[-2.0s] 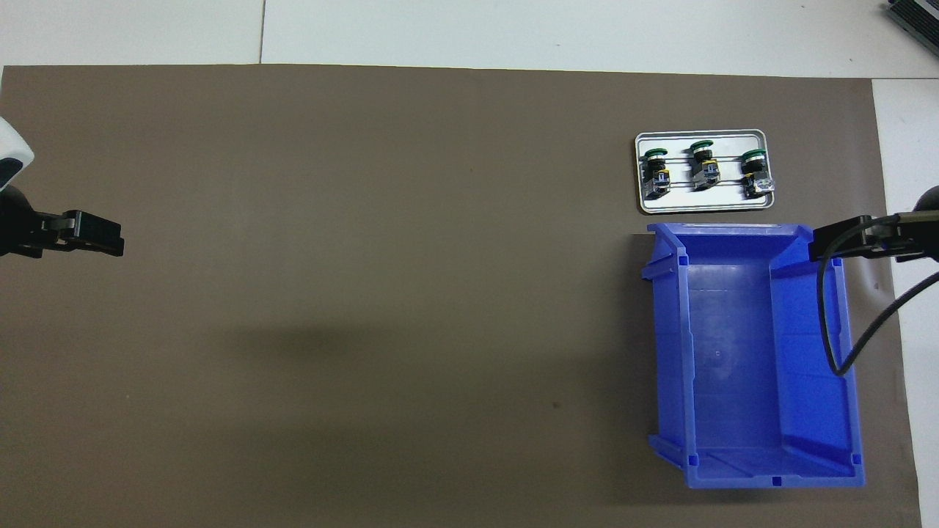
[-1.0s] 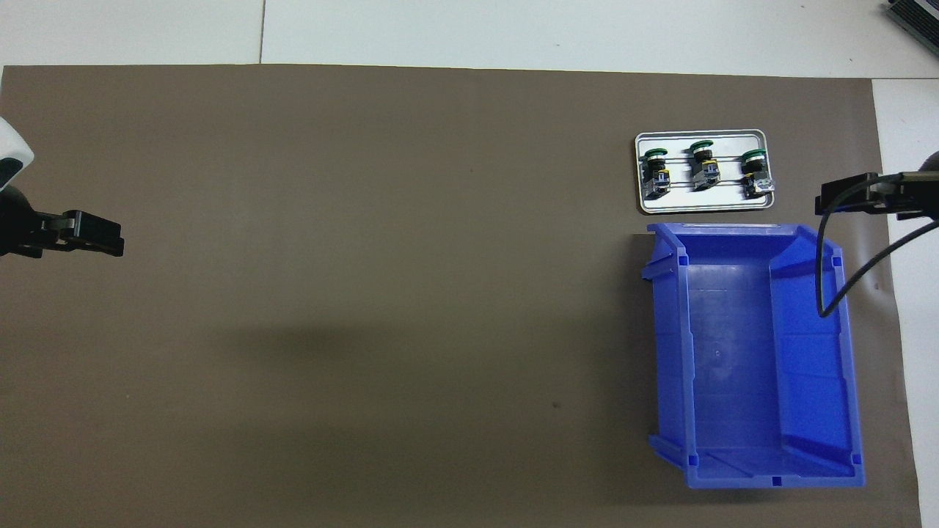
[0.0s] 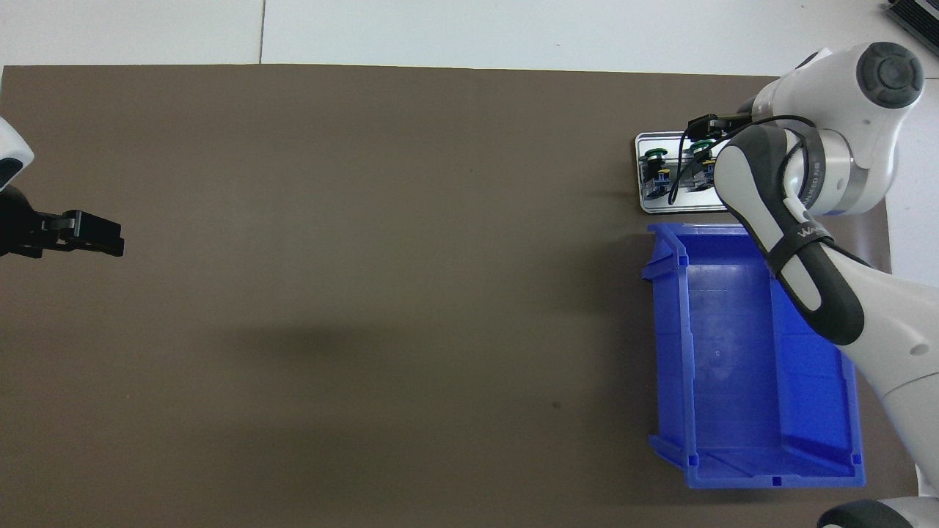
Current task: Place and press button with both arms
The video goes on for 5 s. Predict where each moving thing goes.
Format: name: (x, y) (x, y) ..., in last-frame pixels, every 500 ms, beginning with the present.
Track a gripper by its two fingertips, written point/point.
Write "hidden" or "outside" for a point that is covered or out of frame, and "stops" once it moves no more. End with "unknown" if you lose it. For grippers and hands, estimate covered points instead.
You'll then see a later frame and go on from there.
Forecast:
green-capped push button: (704, 164) (704, 164) (704, 164) hidden (665, 135) hidden hidden hidden (361, 254) stops
robot's right gripper: (748, 135)/(696, 135) (727, 159)/(680, 162) (711, 164)/(694, 165) (722, 130)/(705, 125) (647, 137)/(634, 121) (531, 187)/(525, 167) (418, 234)/(416, 216) (368, 244)/(367, 226) (360, 264)/(358, 247) (361, 269)/(352, 227) (425, 209)/(403, 154)

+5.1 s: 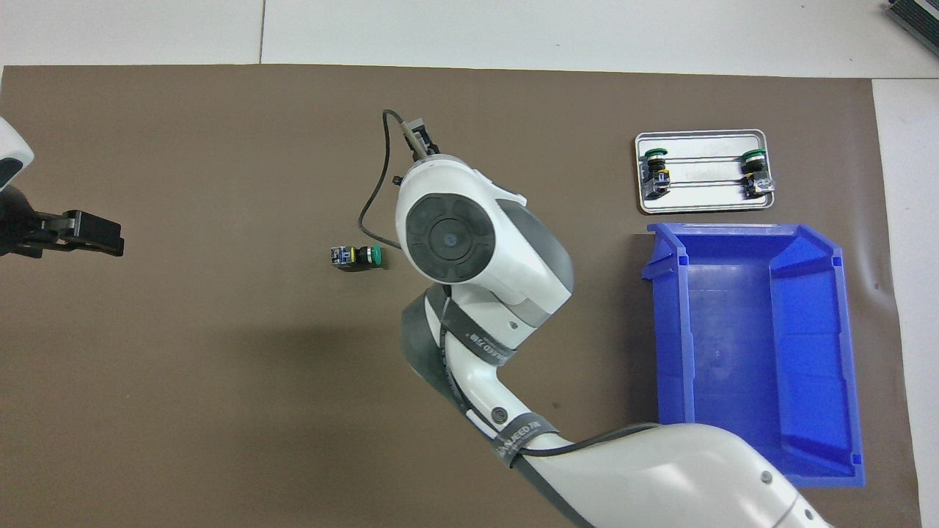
robot's left gripper: (113, 246)/(35, 248) (99, 252)/(21, 256) (129, 285)/(57, 272) (207, 268)/(159, 219) (268, 287)/(252, 231) (320, 319)/(318, 267) (342, 308)/(338, 261) (357, 288)/(348, 245) (368, 273)/(357, 232) stops
robot's right gripper: (449, 199)/(424, 143) (594, 176)/(546, 135) (753, 169)/(686, 149) (873, 202)/(790, 182) (895, 242)/(810, 230) (865, 255)/(782, 246) stops

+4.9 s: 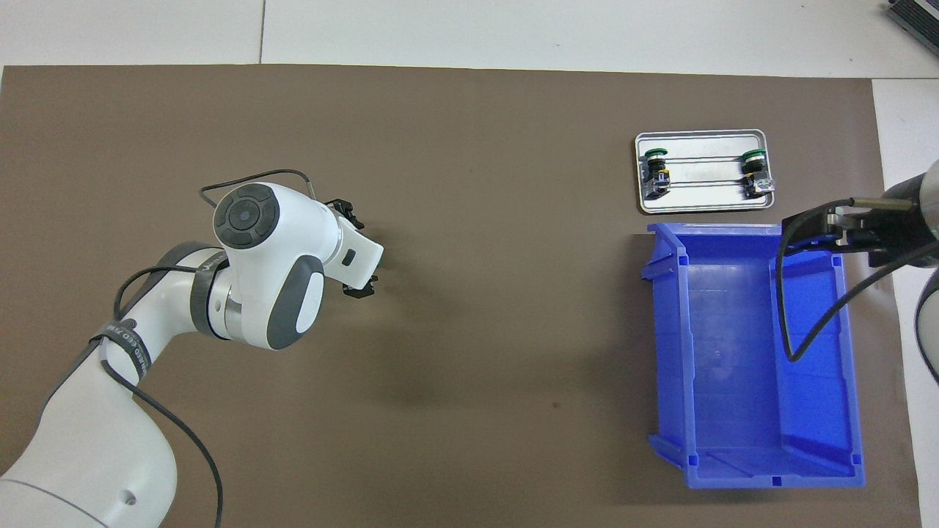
green-capped push button: hidden hidden hidden hidden hidden hidden hidden hidden (321, 241) (345, 237) (377, 232)
robot's left gripper: (371, 275)/(358, 227) (374, 278)/(362, 230) (377, 285)/(365, 238) (379, 285)/(369, 242) (381, 278)/(374, 248) (381, 272)/(376, 252) (376, 268)/(370, 248) (367, 255)/(359, 236) (342, 250)/(336, 230) (340, 241)/(335, 220) (385, 235)/(378, 213)

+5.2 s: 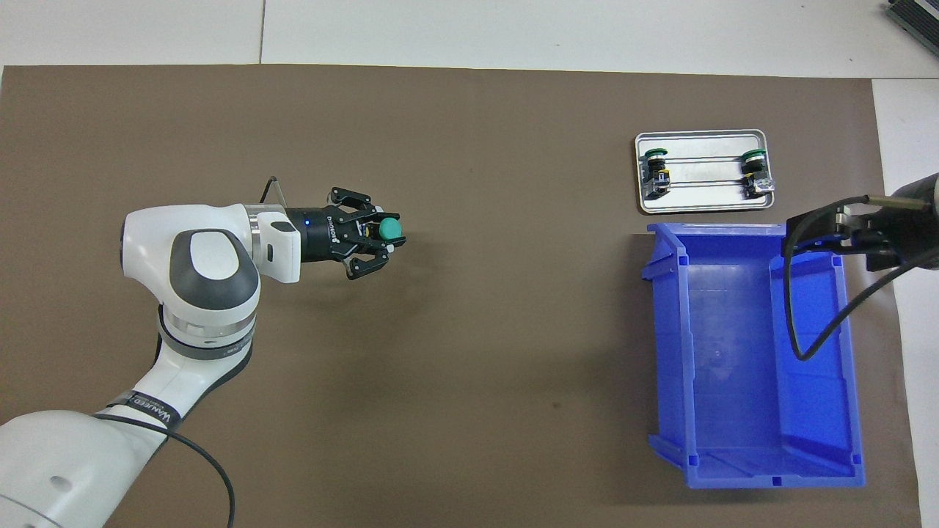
green-capped push button: (387, 230) (411, 220) (396, 220) (393, 240) (385, 270) (371, 289) (360, 291) (356, 290) (351, 289) (343, 287) (333, 284)
robot's left gripper: (401, 236)/(394, 215) (426, 225)/(419, 205) (406, 220)/(399, 200) (403, 243)/(399, 222) (397, 277)/(395, 255) (376, 298)/(375, 276) (370, 299)/(368, 277) (368, 298)/(366, 276) (361, 297)/(358, 275) (355, 297)/(352, 275) (346, 292)/(342, 270)

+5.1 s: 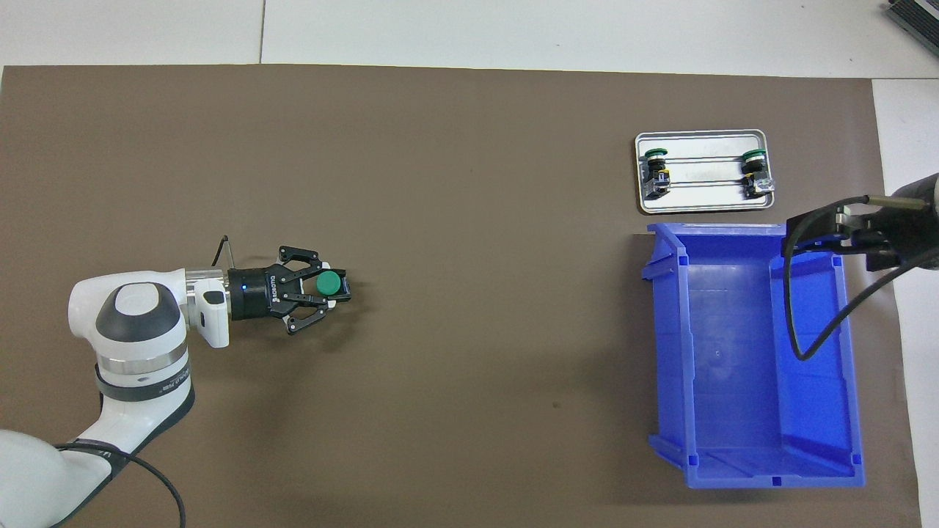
robot's left gripper: (346, 293)/(342, 270) (345, 296)/(341, 267) (341, 304)/(334, 263) (333, 309)/(326, 260) (292, 310)/(289, 260) (174, 271)/(171, 215) (230, 271)/(198, 238) (319, 266)/(262, 265) (345, 263)/(330, 265) (333, 262)/(333, 263) (319, 264)/(318, 264)

